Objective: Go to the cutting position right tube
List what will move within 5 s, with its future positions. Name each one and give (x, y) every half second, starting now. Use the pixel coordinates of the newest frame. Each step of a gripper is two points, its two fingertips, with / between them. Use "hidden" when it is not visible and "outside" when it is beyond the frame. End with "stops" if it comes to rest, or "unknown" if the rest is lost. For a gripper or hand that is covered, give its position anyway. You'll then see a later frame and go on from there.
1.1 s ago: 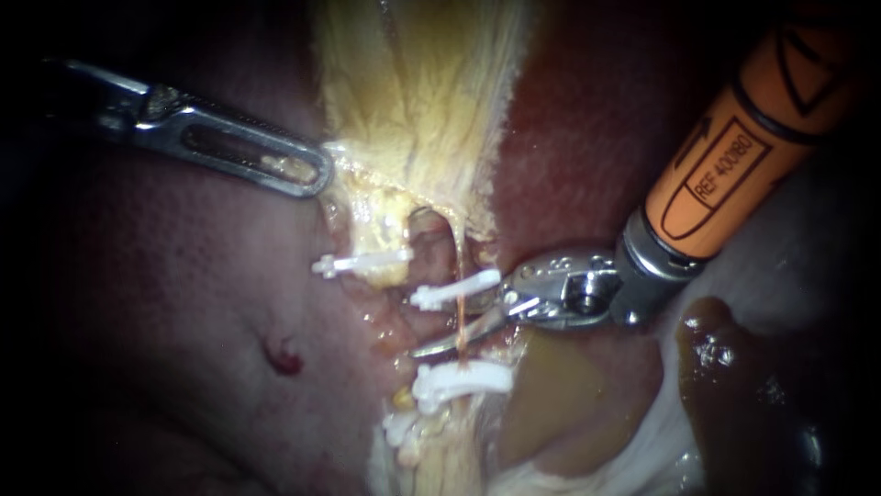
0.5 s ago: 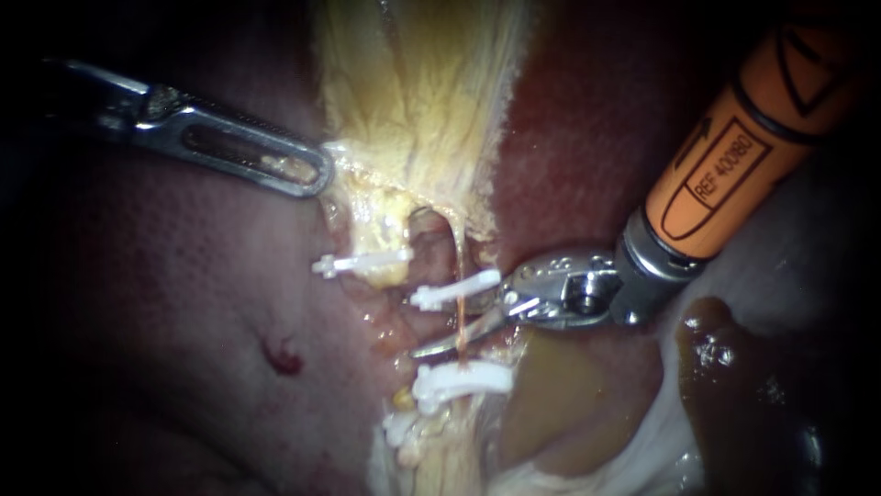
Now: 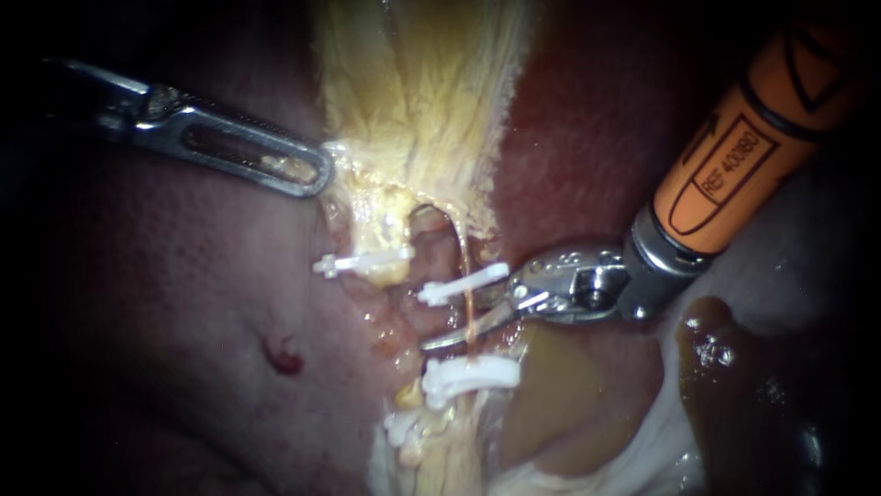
thin orange tube (artery): (468, 288) (466, 288) (467, 285) (456, 281) (456, 281) (456, 281) (456, 282) (448, 284) stops
single white surgical clip: (463, 284) (461, 280) (462, 275) (454, 266) (454, 266) (455, 266) (452, 266) (443, 268) (439, 270) stops
pair of white surgical clips: (469, 378) (468, 374) (469, 367) (458, 354) (458, 354) (458, 354) (458, 356) (449, 360) (443, 362) stops
right gripper: (421, 346)/(425, 295) (424, 346)/(424, 291) (454, 336)/(454, 279) (481, 322)/(483, 266) (460, 332)/(460, 273) (435, 341)/(430, 281) (422, 348)/(414, 289) (405, 359)/(396, 298) (391, 362)/(380, 301) (387, 363)/(375, 303) (384, 367)/(371, 305)

